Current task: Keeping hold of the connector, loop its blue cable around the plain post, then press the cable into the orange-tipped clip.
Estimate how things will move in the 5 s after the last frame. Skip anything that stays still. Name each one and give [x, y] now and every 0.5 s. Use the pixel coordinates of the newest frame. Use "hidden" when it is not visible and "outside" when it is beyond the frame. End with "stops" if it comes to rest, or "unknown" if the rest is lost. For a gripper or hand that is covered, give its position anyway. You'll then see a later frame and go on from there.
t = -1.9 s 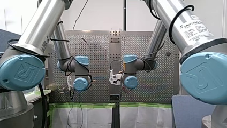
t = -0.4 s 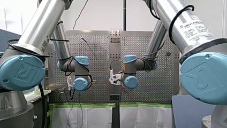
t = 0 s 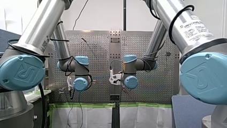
blue cable with connector: [81, 95] [81, 95] [81, 95] [81, 95] [80, 97] [76, 101] [77, 97] [77, 94] [77, 88] [78, 80] [77, 71]
robot's left gripper: [89, 78] [89, 78] [89, 78] [89, 78] [89, 78] [82, 88] [80, 90] [82, 80] [83, 67] [82, 54] [81, 41]
robot's right gripper: [122, 75] [122, 75] [122, 75] [121, 77] [121, 88] [121, 88] [119, 89] [116, 79] [117, 61] [118, 47] [118, 32]

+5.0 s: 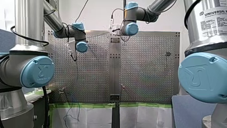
blue cable with connector: [77, 71] [76, 64] [72, 62] [70, 62] [69, 62] [70, 63] [73, 66] [75, 67] [75, 69] [76, 71] [78, 71]
robot's left gripper: [81, 41] [81, 26] [79, 22] [77, 32] [72, 37] [75, 45] [75, 53] [76, 54] [76, 54] [78, 59] [78, 59]
robot's right gripper: [118, 32] [120, 32] [121, 34] [118, 31] [116, 31] [115, 36] [115, 46] [116, 54] [116, 63] [116, 72] [114, 83]

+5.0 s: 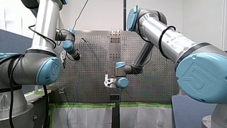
blue cable with connector: [78, 71] [80, 72] [81, 72] [83, 71] [83, 71] [83, 71] [84, 70] [84, 70] stops
robot's right gripper: [114, 83] [115, 92] [118, 102] [124, 119] [127, 115] [129, 107] [134, 102] [135, 97] [138, 87] [137, 80] [138, 86]

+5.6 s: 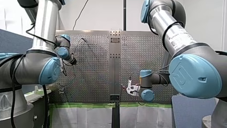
robot's left gripper: [75, 63] [72, 58] [73, 55] [74, 48] [78, 45] [77, 35] [76, 27] [77, 26] [77, 22] [76, 28] [78, 31]

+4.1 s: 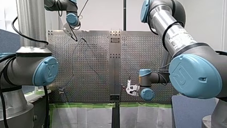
robot's left gripper: [77, 23] [76, 29] [79, 32] [78, 35] [78, 38] [79, 37] [79, 37] [79, 37] [86, 36] [94, 40] [96, 44]

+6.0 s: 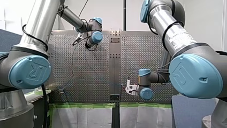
robot's left gripper: [88, 46] [90, 47] [88, 50] [85, 52] [85, 58] [89, 66] [91, 70] [99, 73] [102, 76] [102, 82] [105, 87]

